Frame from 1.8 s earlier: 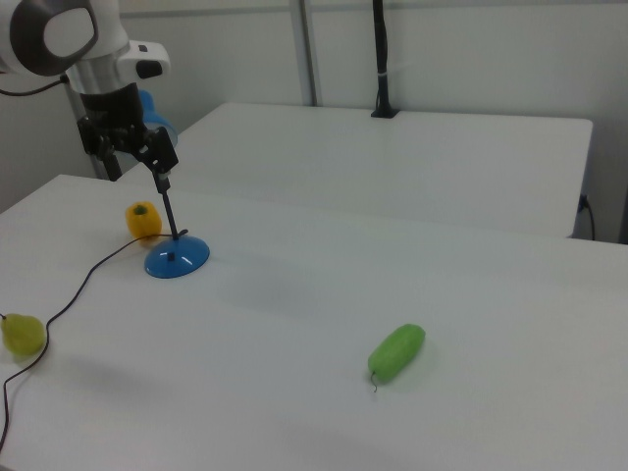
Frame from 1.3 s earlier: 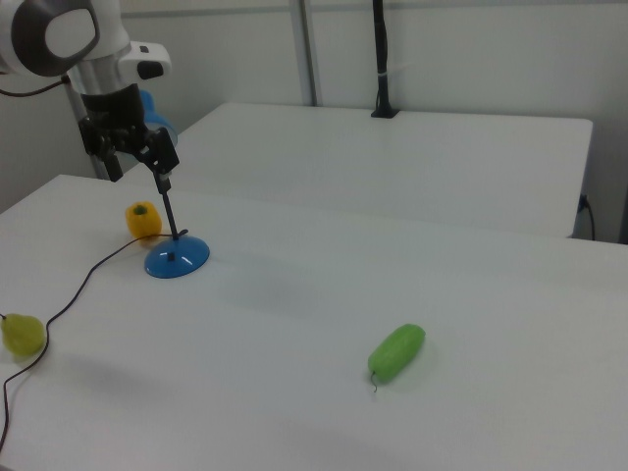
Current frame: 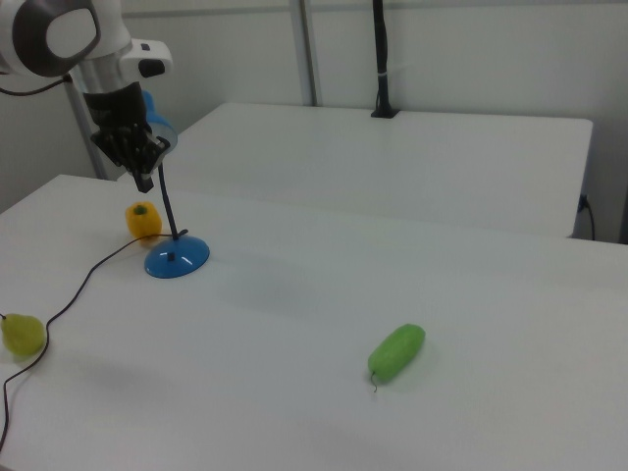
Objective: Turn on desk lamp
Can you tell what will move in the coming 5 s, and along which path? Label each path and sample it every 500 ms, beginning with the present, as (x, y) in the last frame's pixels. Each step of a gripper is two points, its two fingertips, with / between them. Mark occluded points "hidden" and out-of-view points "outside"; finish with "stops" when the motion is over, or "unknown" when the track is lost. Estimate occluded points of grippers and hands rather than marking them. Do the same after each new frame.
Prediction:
gripper: (148, 189)/(148, 189) (144, 196)/(144, 196) (141, 234)/(141, 234) (147, 261)/(147, 261) (164, 272)/(164, 272) (174, 265)/(173, 265) (178, 249)/(177, 249) (176, 245)/(175, 245) (172, 250)/(171, 250) stops

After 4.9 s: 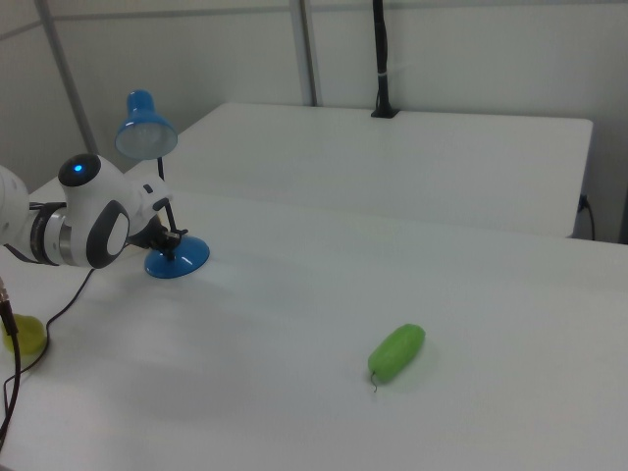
gripper: (170, 252)/(170, 252) (170, 253)/(170, 253) (170, 253)/(170, 253) (170, 253)/(170, 253) (170, 253)/(170, 253) (170, 253)/(170, 253) (170, 253)/(170, 253) (170, 252)/(170, 252) (169, 252)/(168, 252) (158, 256)/(158, 256) (122, 285)/(109, 284)

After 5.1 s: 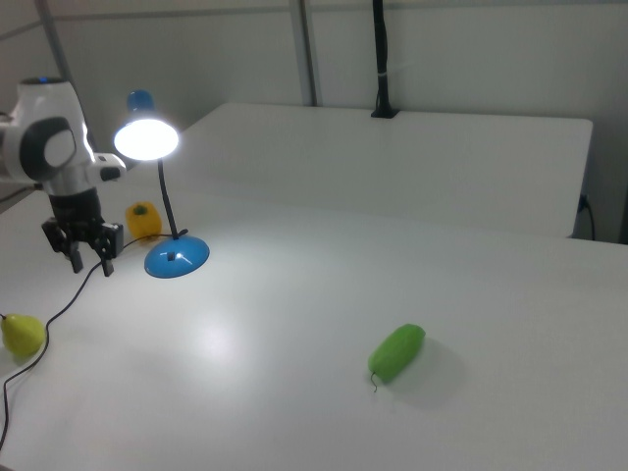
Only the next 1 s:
gripper: (112, 276)/(86, 273) (106, 221)/(68, 210) (169, 189)/(130, 174)

